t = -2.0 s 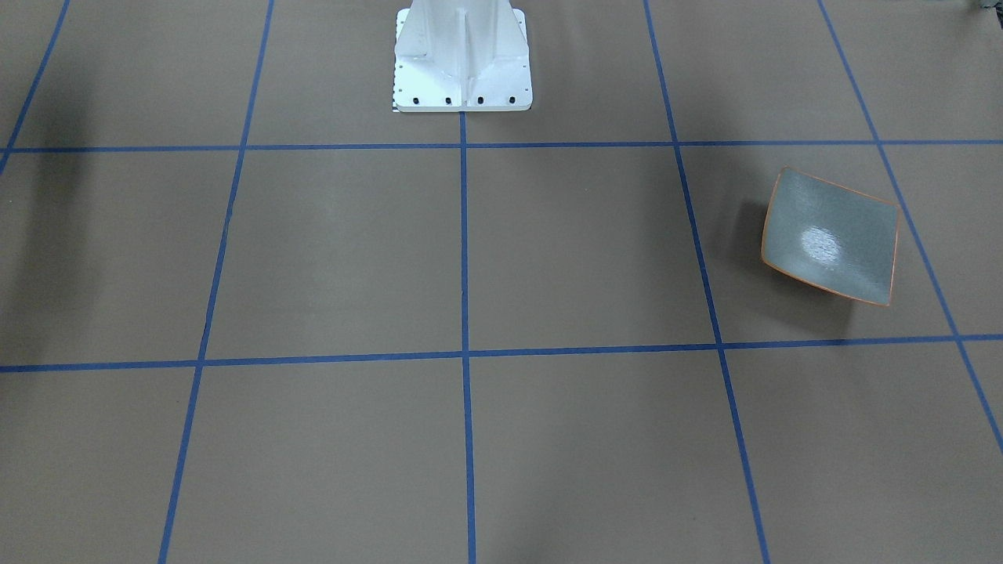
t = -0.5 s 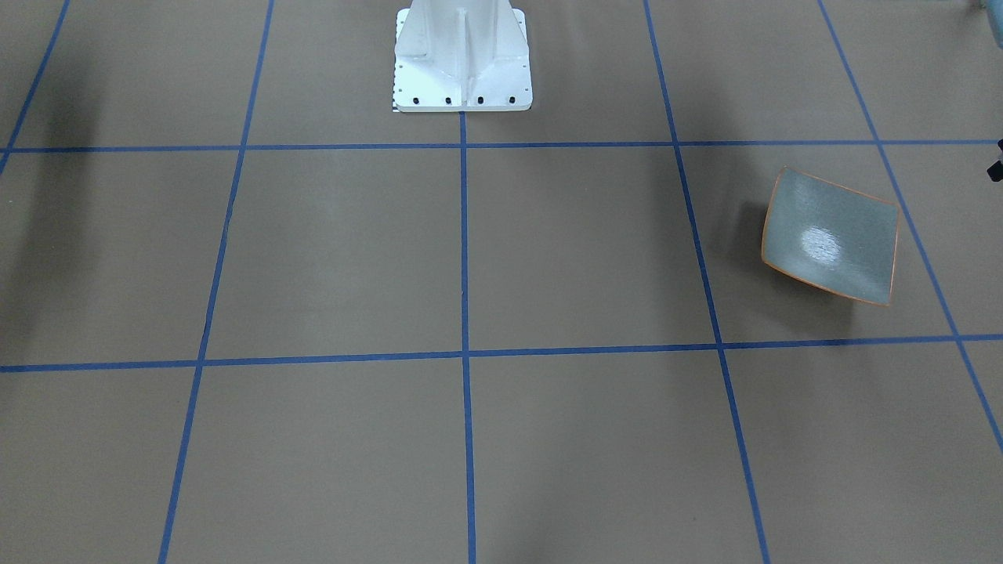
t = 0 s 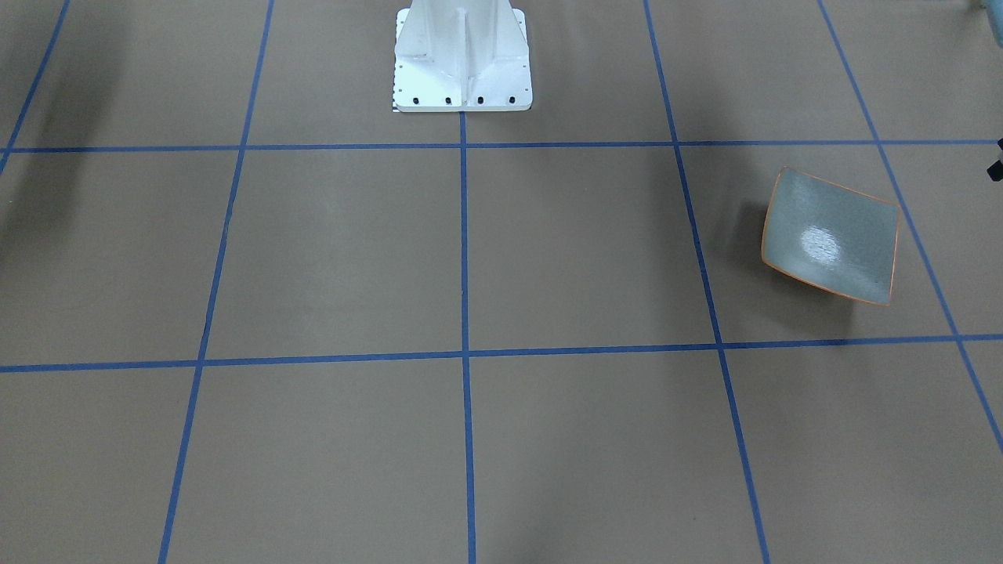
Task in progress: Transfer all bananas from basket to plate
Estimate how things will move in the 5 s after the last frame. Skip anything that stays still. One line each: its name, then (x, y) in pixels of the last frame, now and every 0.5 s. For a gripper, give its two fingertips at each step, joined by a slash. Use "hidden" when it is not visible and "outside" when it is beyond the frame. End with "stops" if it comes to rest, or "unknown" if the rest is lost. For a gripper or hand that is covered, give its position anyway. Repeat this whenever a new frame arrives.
robot's left gripper: outside/(992, 178) outside/(992, 178) outside/(993, 178) outside/(993, 179) outside/(994, 179) outside/(994, 179) outside/(994, 180) outside/(993, 179) outside/(987, 183) outside/(970, 191) (936, 224)/(886, 219)

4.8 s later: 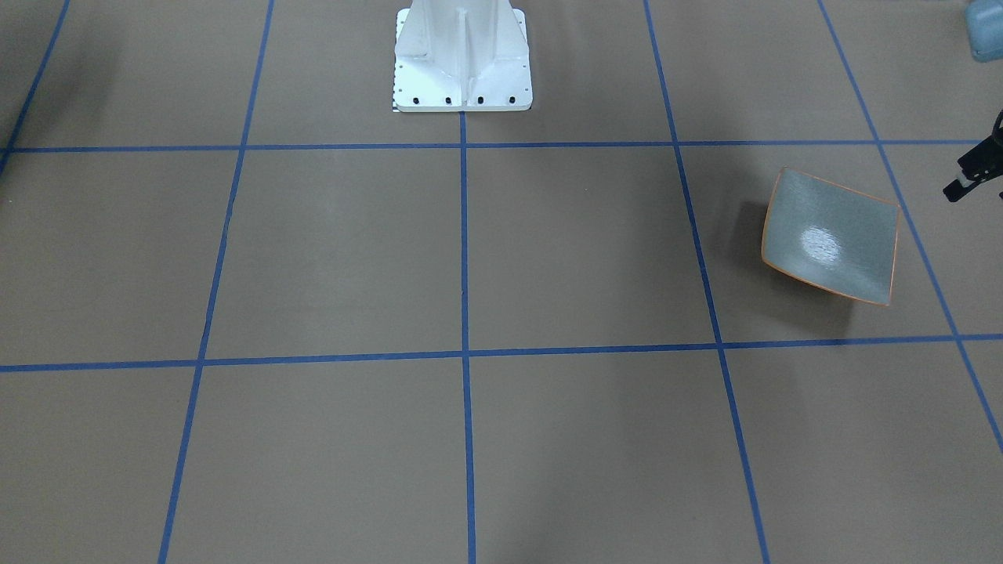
yellow banana: hidden hidden (191, 288) (246, 276) (348, 253) (393, 242) (404, 238) (404, 237) (404, 236) (420, 235) (560, 236)
robot's left gripper: (984, 209)/(934, 205) (851, 237)/(800, 230) (711, 249)/(656, 237) (605, 253)/(551, 239) (491, 244)/(435, 218) (448, 241)/(393, 214) (429, 235)/(373, 212) (416, 236)/(371, 219) (401, 232)/(376, 222) (410, 234)/(385, 225) (551, 238)/(532, 233)
robot's right gripper: outside outside (179, 247)/(161, 256) (359, 222)/(340, 232) (398, 204)/(378, 214) (417, 192)/(397, 204) (422, 189)/(402, 202) (422, 187)/(402, 201) (420, 185)/(396, 202) (371, 149)/(329, 182) (280, 179)/(239, 203)

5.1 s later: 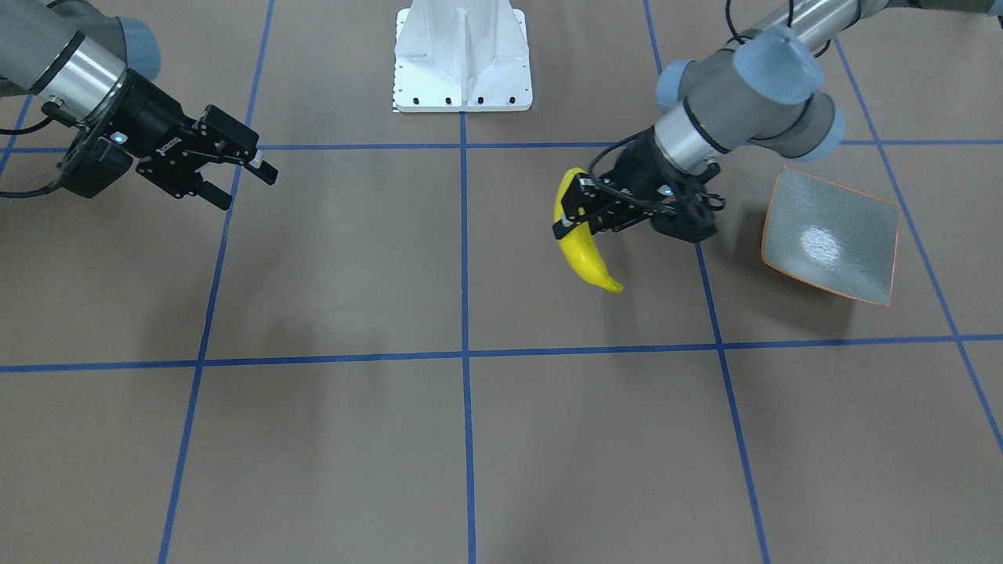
yellow banana: (578, 237) (713, 245) (836, 252) (842, 253) (847, 254) (852, 255) (839, 248) (829, 241) stops
robot's left gripper: (570, 240)/(552, 235) (730, 245)/(712, 241) (828, 254)/(807, 253) (849, 257)/(828, 258) (859, 255)/(823, 256) (868, 246)/(817, 245) (894, 231)/(844, 230) (899, 223)/(849, 221) (903, 218)/(852, 210) stops
robot's right gripper: (273, 182)/(231, 206) (237, 201)/(195, 221) (233, 208)/(191, 227) (230, 218)/(188, 234) (229, 219)/(186, 235) (202, 222)/(160, 235) (97, 225)/(52, 235) outside outside outside outside

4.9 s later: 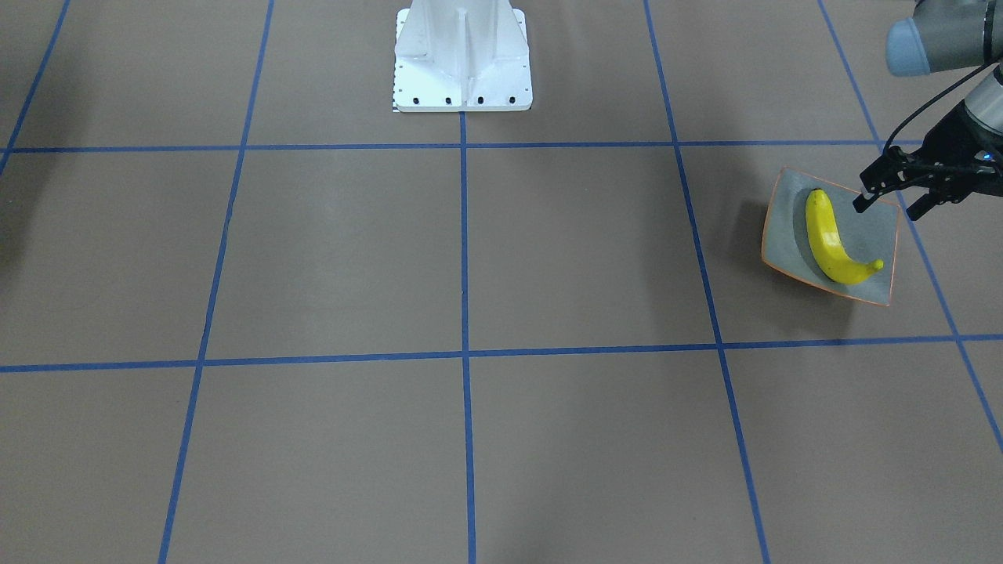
yellow banana: hidden hidden hidden hidden hidden hidden hidden hidden (19, 251) (163, 235) (342, 217)
robot's left gripper: (907, 219)/(856, 211) (905, 218)/(855, 210) (905, 217)/(854, 209) (905, 216)/(855, 208) (907, 214)/(857, 206) (918, 209)/(869, 199) (919, 208)/(870, 198) (911, 216)/(862, 207) (849, 248)/(802, 238) (707, 253)/(656, 234) (607, 235)/(555, 205)
robot's right gripper: outside outside outside outside outside outside outside outside outside (189, 268)/(164, 277) (353, 229)/(328, 240)

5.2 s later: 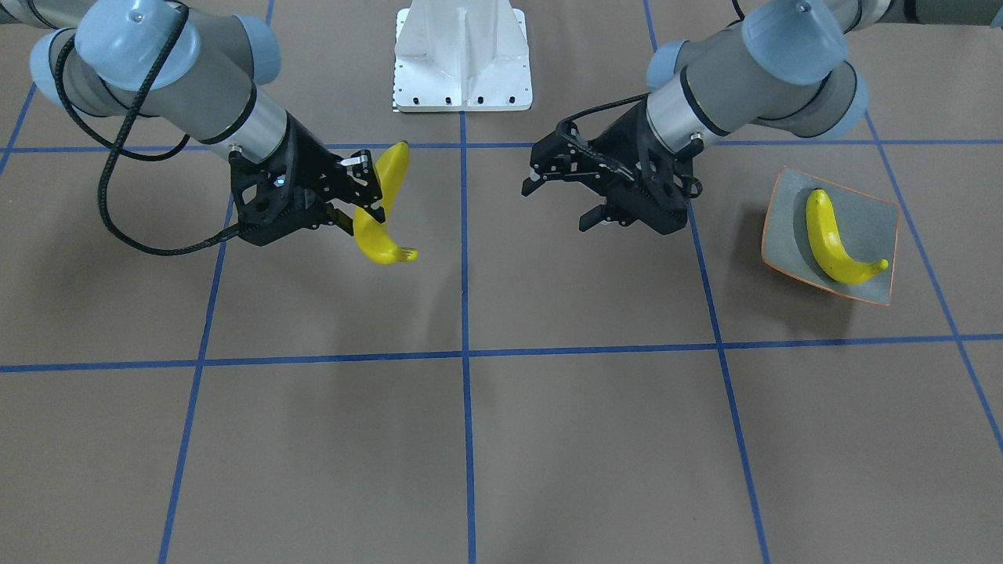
yellow banana: (379, 207) (419, 204) (449, 201) (459, 197) (461, 191) (462, 185) (464, 179) (537, 202) (611, 226) (694, 235) (785, 232)
robot's left gripper: (579, 227)/(527, 194) (527, 202)/(475, 167) (501, 182)/(450, 146) (496, 183)/(445, 147) (489, 181)/(439, 144) (484, 180)/(438, 147) (466, 169)/(444, 154) (480, 177)/(457, 164) (603, 212)/(582, 208) (721, 222)/(703, 224) (786, 225)/(768, 229)
robot's right gripper: (381, 218)/(357, 230) (427, 205)/(402, 218) (453, 214)/(430, 227) (459, 208)/(436, 223) (464, 198)/(441, 213) (466, 188)/(443, 204) (466, 184)/(443, 202) (430, 172)/(383, 210) (317, 222)/(271, 247) (241, 277)/(196, 287) (229, 293)/(184, 300)

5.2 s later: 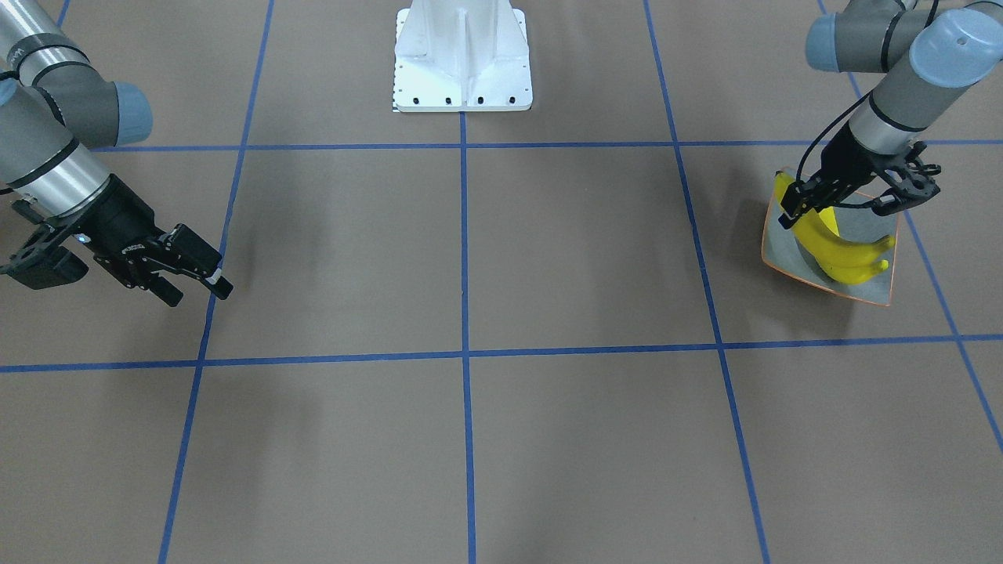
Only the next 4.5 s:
robot's left gripper: (800, 220)/(782, 226) (812, 215)/(790, 217) (811, 221)/(789, 221) (815, 226)/(793, 225) (820, 224)/(787, 224) (843, 206)/(790, 203) (845, 197)/(791, 195) (836, 196)/(783, 196) (814, 198)/(763, 198) (803, 198)/(753, 198)
robot's right gripper: (228, 295)/(183, 302) (227, 297)/(182, 303) (228, 296)/(183, 303) (228, 298)/(184, 304) (228, 298)/(183, 304) (174, 286)/(129, 292) outside outside outside outside

